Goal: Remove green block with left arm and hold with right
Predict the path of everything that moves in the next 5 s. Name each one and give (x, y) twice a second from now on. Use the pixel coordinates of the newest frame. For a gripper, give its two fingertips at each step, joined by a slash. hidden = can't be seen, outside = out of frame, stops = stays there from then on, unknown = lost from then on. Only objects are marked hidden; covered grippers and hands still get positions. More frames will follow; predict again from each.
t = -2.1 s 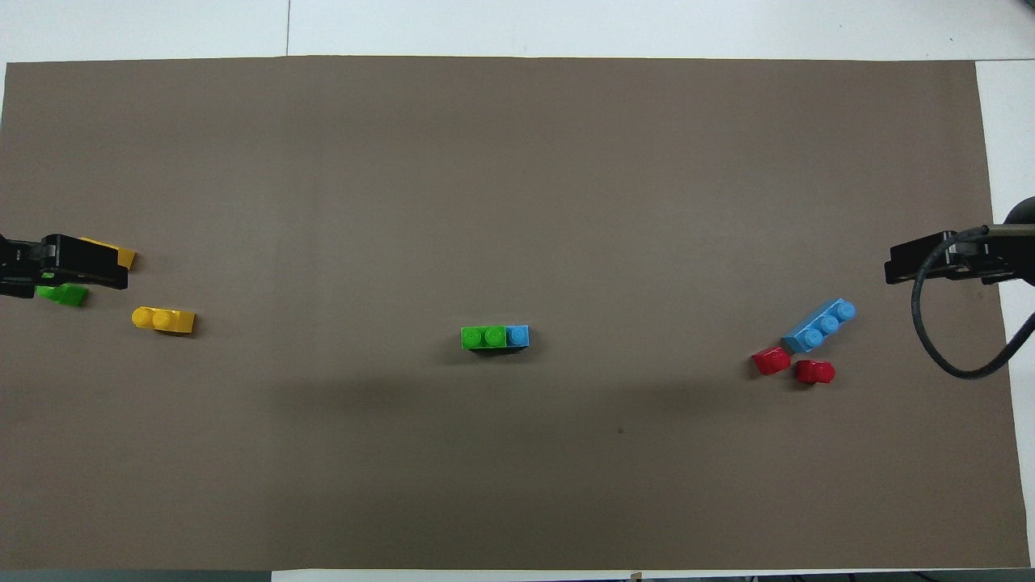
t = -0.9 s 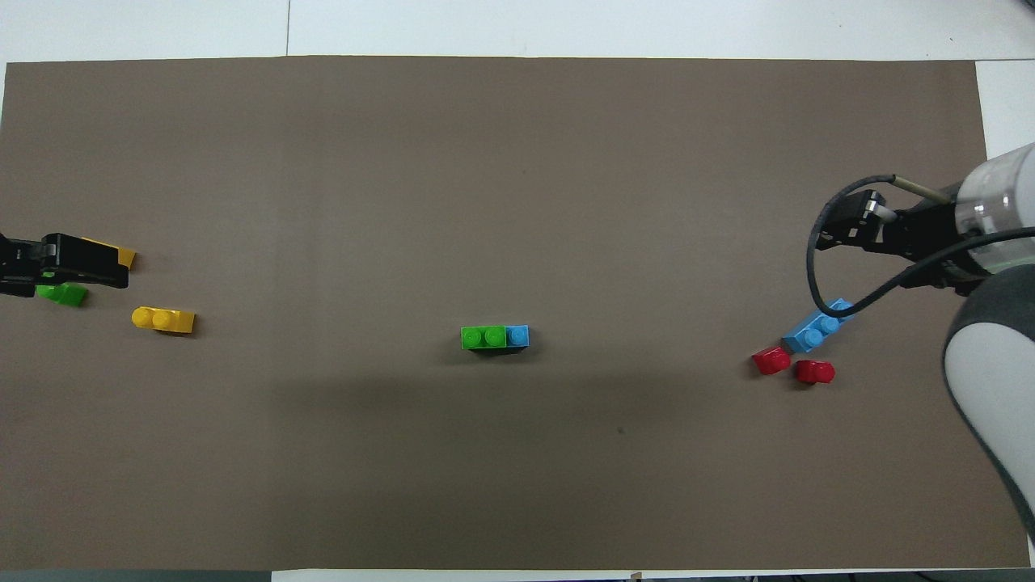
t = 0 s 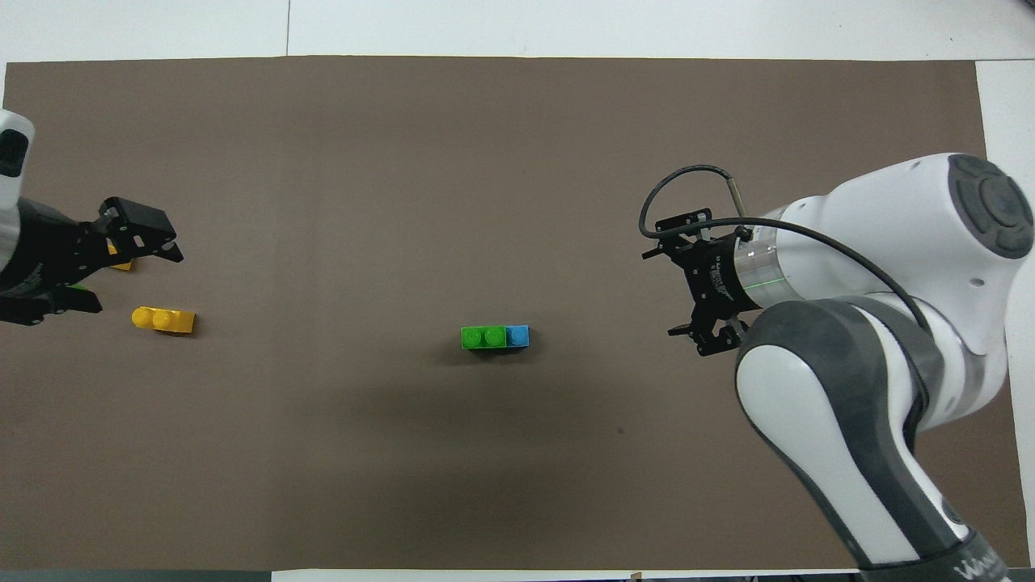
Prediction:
green block: (484, 338) (484, 338) (484, 338) (484, 338) (484, 338) (484, 338) (484, 337) (484, 334) (484, 332) (484, 329) (466, 326)
blue block: (496, 336) (496, 336) (496, 336) (496, 336) (496, 336) (496, 336) (496, 336) (496, 334) (497, 332) (498, 329) (514, 316)
robot's left gripper: (171, 251)/(95, 299) (256, 239)/(214, 314) (344, 257)/(333, 335) (415, 284)/(418, 355) (443, 287)/(452, 351) (451, 296)/(463, 358) (461, 307)/(473, 367) (466, 308)/(479, 367) (468, 316)/(474, 350) (470, 319)/(474, 340) (460, 313)/(464, 336)
robot's right gripper: (672, 327)/(648, 258) (608, 345)/(597, 279) (572, 356)/(565, 294) (558, 361)/(552, 300) (534, 362)/(530, 304) (518, 361)/(518, 307) (516, 351)/(516, 315) (515, 342)/(516, 322) stops

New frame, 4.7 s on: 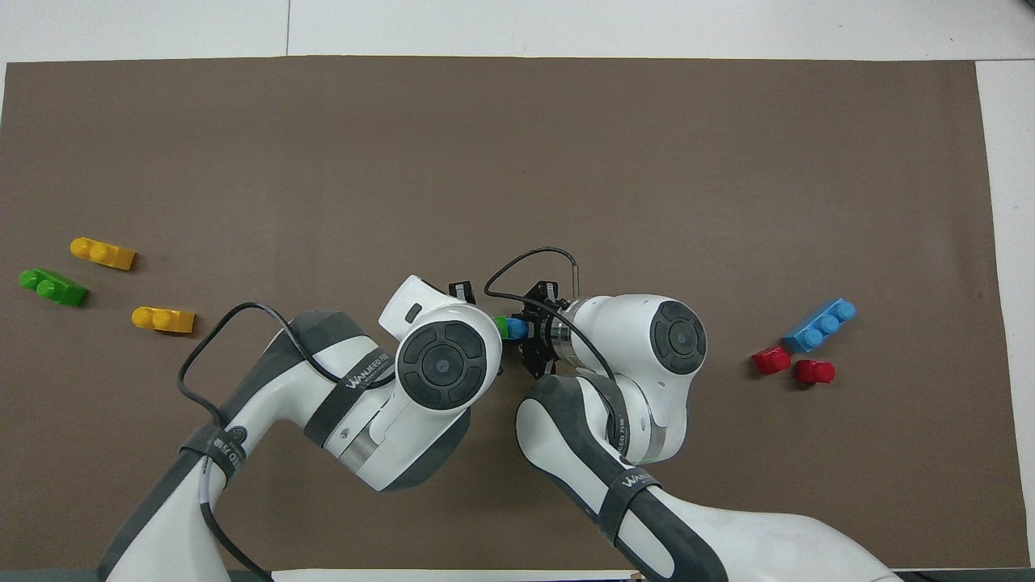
green block: (484, 328) (450, 324) (326, 296) (217, 270) (200, 256) (213, 251) stops
blue block: (498, 328) (528, 305) (652, 287) (756, 274) (760, 278) stops
robot's left gripper: (469, 316)/(473, 338) (438, 311)/(442, 336) (317, 271)/(316, 298) (195, 252)/(187, 278) (195, 235)/(185, 257) (207, 232)/(197, 251) (209, 223)/(193, 250) (203, 195)/(169, 242) (178, 192)/(123, 231) (126, 210)/(48, 232) (87, 278)/outside
robot's right gripper: (516, 339)/(516, 318) (541, 321)/(542, 300) (710, 269)/(706, 248) (772, 279)/(767, 259) (774, 282)/(770, 262) (784, 292)/(775, 249) (805, 292)/(787, 235) (878, 291)/(825, 242) (942, 277)/(860, 262) (976, 271)/(888, 273) (977, 278)/(888, 280)

